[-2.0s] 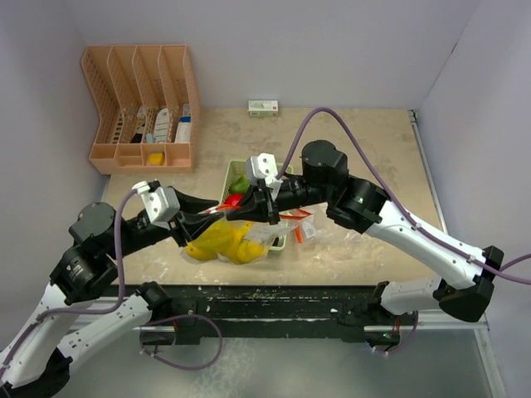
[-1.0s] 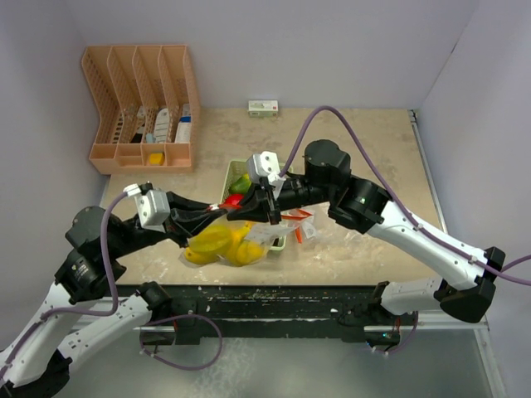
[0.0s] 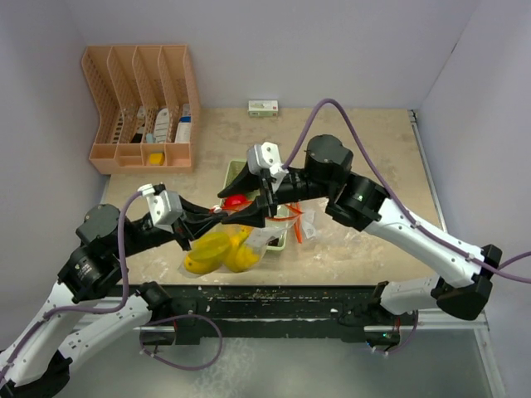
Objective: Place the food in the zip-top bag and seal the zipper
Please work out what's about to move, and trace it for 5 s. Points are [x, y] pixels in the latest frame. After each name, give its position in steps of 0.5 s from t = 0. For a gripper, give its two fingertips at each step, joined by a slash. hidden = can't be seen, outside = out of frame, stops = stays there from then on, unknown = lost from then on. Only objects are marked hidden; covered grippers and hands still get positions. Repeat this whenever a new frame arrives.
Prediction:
zip-top bag of yellow fruit: [233, 241] [233, 240] [233, 240] [232, 240] [229, 241] [212, 247] [203, 247] [187, 242] [176, 238] [162, 227] [173, 238]
robot's left gripper: [228, 213]/[228, 213] [228, 215]/[228, 215] [227, 215]/[227, 215] [226, 215]/[226, 215] [225, 215]/[225, 215] [216, 216]/[216, 216] [203, 212]/[203, 212] [168, 204]/[168, 204] [144, 204]/[144, 204] [135, 181]/[135, 181] [134, 173]/[171, 168]
robot's right gripper: [221, 220]/[217, 197] [215, 218]/[212, 200] [212, 216]/[210, 206] [212, 218]/[210, 205] [211, 210]/[211, 208] [216, 210]/[216, 208] [221, 213]/[220, 211] [232, 215]/[232, 214] [245, 210]/[245, 209] [246, 194]/[263, 169] [297, 175]/[325, 173]

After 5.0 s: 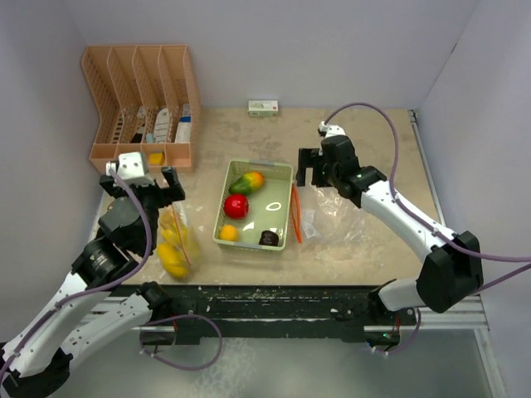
zip-top bag of yellow fruit: [174, 240] [191, 240] [197, 240] stops
clear zip-top bag with orange zipper: [330, 217] [330, 217] [335, 216] [317, 199] [280, 195] [269, 198] [265, 199] [263, 199] [247, 197] [197, 201] [164, 205]
robot's left gripper: [135, 173]/[173, 168] [150, 170]/[187, 172] [152, 174]/[188, 177] [183, 173]/[212, 180] [243, 173]/[263, 180] [242, 179]/[255, 183] [244, 178]/[255, 180] [247, 182]/[247, 182] [212, 180]/[212, 180] [177, 174]/[177, 174] [144, 179]/[144, 179]
robot's right gripper: [297, 176]/[325, 175] [298, 205]/[322, 204] [298, 211]/[307, 210] [312, 186]/[312, 186] [264, 192]/[264, 192] [263, 192]/[263, 192] [258, 194]/[258, 194] [266, 187]/[266, 186] [281, 171]/[286, 170] [253, 196]/[272, 169] [241, 187]/[269, 178]

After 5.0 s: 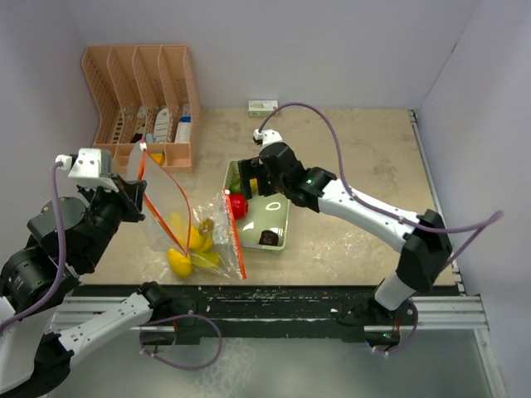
clear zip-top bag with orange zipper: [161, 205] [152, 206] [152, 209] [158, 214] [200, 213] [213, 214] [208, 208] [214, 189] [219, 202] [221, 211] [218, 210]
red apple: [236, 206] [236, 206] [239, 204] [248, 200] [245, 184] [225, 198] [226, 186] [226, 208] [237, 217] [237, 221] [230, 224]
robot's left gripper: [144, 180]/[144, 180] [134, 185]/[134, 185] [131, 190]/[131, 190] [137, 193]/[137, 193] [192, 187]/[192, 187] [211, 183]/[211, 183] [208, 186]/[208, 186] [223, 174]/[223, 174] [224, 189]/[224, 189] [222, 190]/[222, 190] [217, 190]/[217, 190]
robot's right gripper: [242, 187]/[270, 178] [232, 204]/[257, 195] [227, 212]/[250, 203] [237, 210]/[258, 202] [232, 197]/[246, 180] [215, 212]/[221, 197] [215, 196]/[229, 184] [204, 214]/[226, 196] [222, 202]/[248, 187] [240, 210]/[261, 200] [241, 197]/[249, 194]

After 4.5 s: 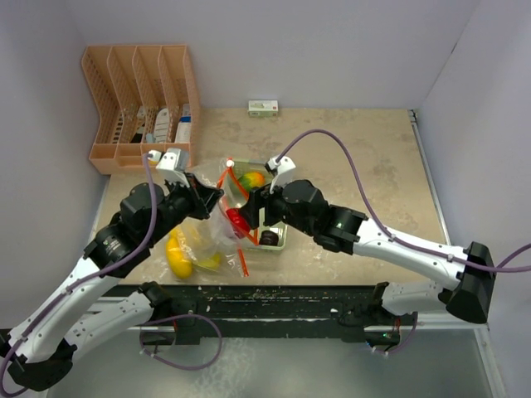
clear zip-top bag with orange zipper: [221, 211] [218, 209] [216, 207] [162, 211] [180, 212] [171, 213] [181, 216] [179, 216] [174, 217] [190, 221] [211, 224]
red apple: [237, 221] [229, 224] [222, 227] [142, 237] [189, 236] [163, 241] [184, 241] [181, 243] [172, 245] [180, 248] [191, 249]
small orange fruit: hidden hidden hidden [228, 234] [228, 234] [240, 237] [246, 239] [253, 241] [256, 243] stops
green and orange mango: [246, 183] [246, 183] [246, 183] [246, 183] [246, 183] [252, 187] [256, 188] [259, 188] stops
dark purple fruit: [269, 239] [269, 239] [269, 239] [269, 239] [269, 239] [278, 240] [283, 240] [288, 241] [291, 242] [282, 222] [271, 207]
light green plastic basket: [254, 205] [254, 205] [254, 205] [254, 205] [254, 205] [263, 207] [269, 208] [274, 209] stops
robot's left gripper: [222, 190]/[222, 190] [217, 190]/[217, 190] [183, 198]/[183, 198] [160, 188]/[160, 188] [154, 189]/[154, 189] [155, 191]/[155, 191] [160, 191]/[160, 191] [158, 195]/[158, 195] [154, 197]/[154, 197] [175, 195]/[175, 195] [224, 194]/[224, 194]
robot's right gripper: [239, 210]/[259, 200] [243, 195]/[246, 194] [248, 172]/[248, 172] [243, 188]/[264, 173] [257, 217]/[278, 207] [260, 235]/[280, 227] [268, 236]/[289, 227] [276, 239]/[298, 229] [286, 237]/[291, 235] [276, 206]/[283, 204] [264, 174]/[270, 171]

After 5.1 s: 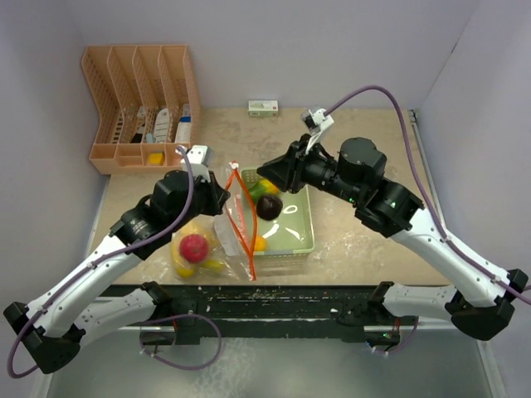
clear zip-top bag with orange zipper: [216, 225] [217, 224] [216, 225] [207, 222] [206, 222] [207, 221] [216, 220] [219, 218] [216, 221] [209, 221] [205, 222]
small orange fruit: [257, 244] [257, 244] [257, 244] [259, 244] [265, 240] [263, 217] [239, 203] [234, 214] [212, 245] [213, 237] [209, 240]
dark purple fruit: [269, 207] [311, 273] [353, 276] stops
robot's left gripper: [228, 193]/[228, 193] [224, 192]/[224, 192] [215, 192]/[215, 192] [198, 193]/[198, 193] [193, 196]/[193, 196] [198, 195]/[198, 195] [208, 193]/[208, 193] [208, 194]/[208, 194] [206, 195]/[206, 195] [194, 196]/[194, 196] [187, 199]/[187, 199]
robot's right gripper: [258, 168]/[262, 166] [244, 188]/[255, 183] [263, 208]/[287, 203] [248, 242]/[270, 233] [255, 246]/[267, 241] [252, 204]/[268, 197] [222, 203]/[232, 192] [218, 207]/[240, 194] [242, 180]/[269, 172] [253, 192]/[281, 195] [254, 178]/[278, 190]

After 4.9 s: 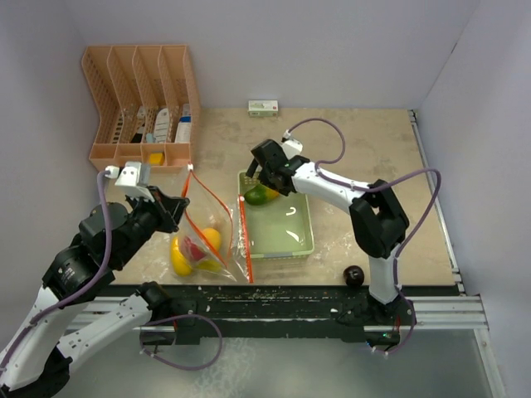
small orange fruit: [209, 240] [209, 242] [209, 242] [211, 242] [212, 243] [201, 242] [196, 239] [207, 237] [210, 237] stops
green and orange mango: [261, 193] [263, 195] [271, 201] [250, 189] [216, 219] [221, 211] [227, 215] [226, 229] [223, 236] [223, 239] [225, 242]
robot's left gripper: [188, 198]/[188, 198] [185, 201]/[185, 201] [184, 201]/[184, 201] [188, 200]/[188, 200] [200, 197]/[200, 197] [195, 200]/[195, 200] [198, 197]/[198, 197] [196, 198]/[196, 198] [194, 203]/[194, 203] [192, 204]/[192, 204] [195, 208]/[195, 208]
robot's right gripper: [253, 175]/[278, 187] [255, 186]/[278, 199] [261, 190]/[278, 198] [251, 172]/[267, 170] [200, 228]/[206, 210] [209, 205]/[224, 193] [211, 202]/[237, 185] [316, 233]/[348, 239] [339, 253]/[370, 264] [331, 265]/[356, 284] [332, 276]/[353, 298]

